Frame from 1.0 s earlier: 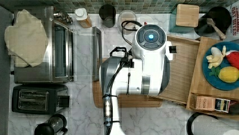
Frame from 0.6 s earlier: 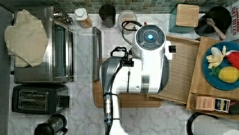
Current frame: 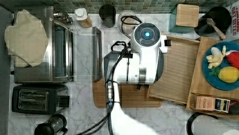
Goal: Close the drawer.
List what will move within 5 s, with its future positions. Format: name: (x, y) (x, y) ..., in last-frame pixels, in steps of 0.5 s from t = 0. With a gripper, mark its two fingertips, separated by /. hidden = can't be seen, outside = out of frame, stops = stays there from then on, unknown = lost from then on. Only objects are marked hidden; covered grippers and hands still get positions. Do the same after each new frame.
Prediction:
wooden drawer with black handle: (174, 69) (174, 69) (174, 69) (175, 69) (175, 69) (180, 70) (184, 71) (189, 72) (204, 75) (211, 76) (211, 76)
gripper: (141, 55)/(138, 53) (138, 66)/(135, 64) (138, 69)/(136, 68) (142, 64)/(140, 63) (145, 58)/(142, 57) (152, 66)/(149, 65) (161, 71)/(158, 71) (168, 72)/(165, 72) (185, 76)/(182, 76) (192, 78)/(189, 77) (192, 78)/(189, 77)

